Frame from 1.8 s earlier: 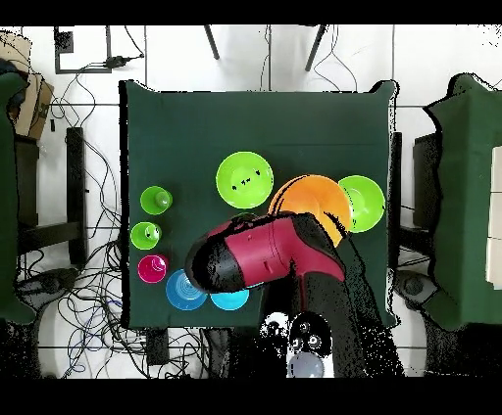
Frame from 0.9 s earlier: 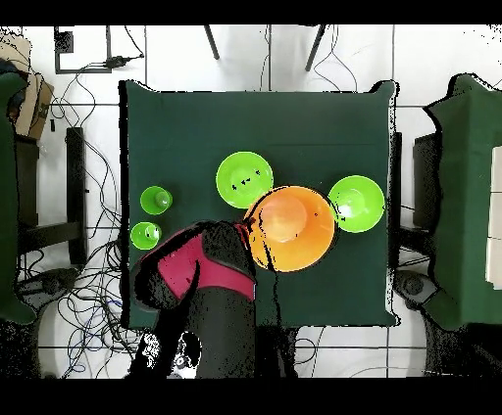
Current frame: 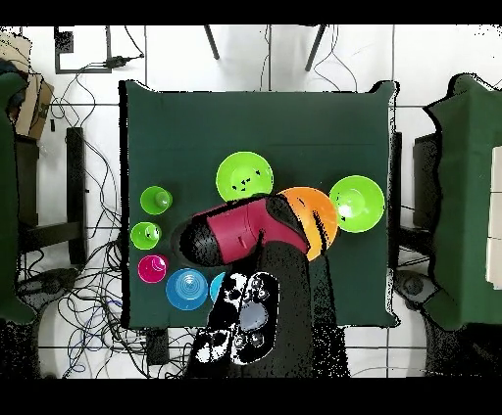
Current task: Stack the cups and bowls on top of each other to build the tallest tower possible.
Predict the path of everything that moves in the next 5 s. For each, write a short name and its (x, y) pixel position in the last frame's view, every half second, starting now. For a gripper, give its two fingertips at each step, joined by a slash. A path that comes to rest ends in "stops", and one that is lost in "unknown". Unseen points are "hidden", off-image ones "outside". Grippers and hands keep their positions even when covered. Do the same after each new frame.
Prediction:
large orange bowl: (299, 225) (288, 218) (282, 215) (275, 212) (266, 206) (265, 194) (267, 191) (268, 190) (263, 186) (260, 184) (258, 185)
gripper: (269, 208)/(269, 208) (258, 201)/(258, 201) (251, 196)/(251, 196) (245, 196)/(245, 196) (234, 190)/(234, 190) (234, 175)/(234, 175) (238, 173)/(238, 173) (239, 172)/(239, 172) (234, 163)/(234, 163) stops

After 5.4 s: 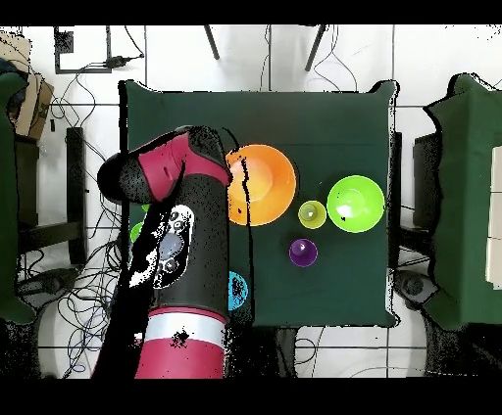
large orange bowl: (255, 186) (247, 181) (242, 179) stops
gripper: (224, 166)/(224, 166) (208, 165)/(222, 168) (206, 163)/(221, 167) (203, 159)/(218, 164) (207, 170)/(223, 176) (205, 188)/(221, 193) (206, 206)/(223, 211) (239, 222)/(255, 229) (301, 233)/(316, 241) (325, 239)/(339, 247) (321, 235)/(336, 241)

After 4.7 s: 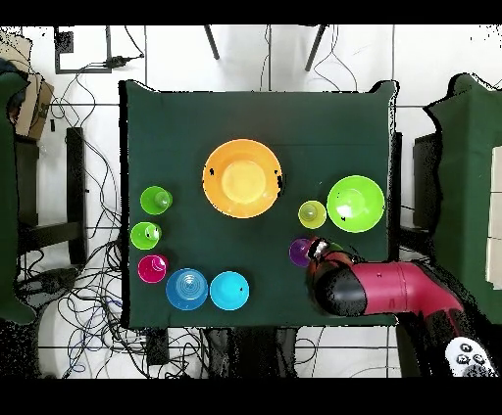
gripper: (326, 240)/(340, 247) (320, 232)/(334, 238) (309, 230)/(324, 230) (298, 229)/(313, 226) (301, 223)/(316, 221) (307, 214)/(322, 213) (315, 207)/(330, 206) (319, 201)/(334, 200) (317, 192)/(331, 192) (316, 191)/(330, 191) (322, 192)/(336, 192)

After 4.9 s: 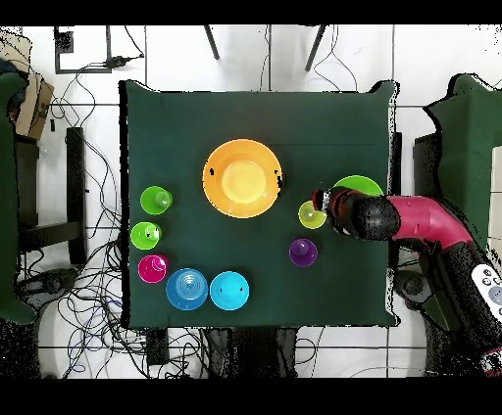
gripper: (320, 192)/(334, 192) (336, 190)/(350, 191) (339, 190)/(354, 191) (335, 193)/(350, 193) (325, 196)/(339, 196) (328, 196)/(328, 196) (331, 194)/(331, 194) (338, 190)/(346, 190) (338, 189)/(353, 189) (337, 190)/(352, 190) (333, 193)/(348, 192)

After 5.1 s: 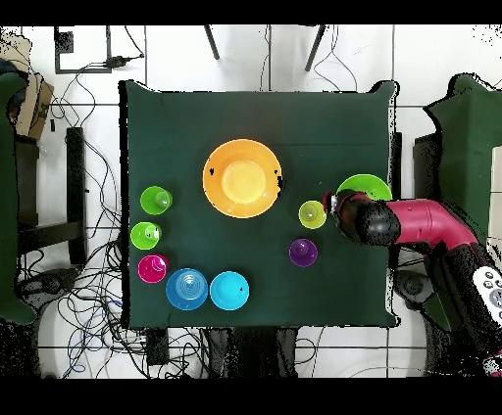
green bowl: (364, 202) (362, 199) (364, 194) (364, 194) (355, 194) (342, 196) (336, 197) stops
yellow cup: (312, 215) (312, 215) (312, 215) (312, 215) (312, 215) (291, 228) (278, 238) stops
gripper: (332, 193)/(346, 193) (334, 190)/(337, 190) (337, 189)/(337, 189) (343, 193)/(343, 193) (349, 196)/(349, 196) (355, 197)/(355, 197) (357, 198)/(372, 198) (344, 205)/(360, 205) (329, 210)/(345, 210) (316, 210)/(331, 209) (304, 211)/(319, 209)

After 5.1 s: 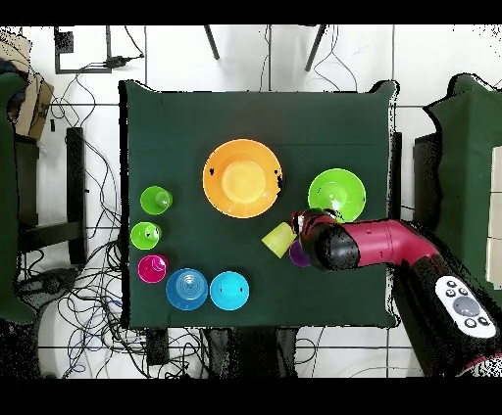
green bowl: (336, 197) (336, 197) (336, 197) (336, 197) (334, 200) (332, 200) (342, 197) (353, 200) (354, 201) (356, 208) (362, 209)
gripper: (303, 211)/(318, 209) (300, 209)/(314, 208) (301, 208)/(315, 207) (301, 207)/(315, 206) (297, 206)/(311, 206) (303, 202)/(310, 202) (318, 197)/(319, 197) (331, 195)/(331, 195) (329, 200)/(329, 200) (331, 206)/(331, 206) (339, 207)/(339, 207)

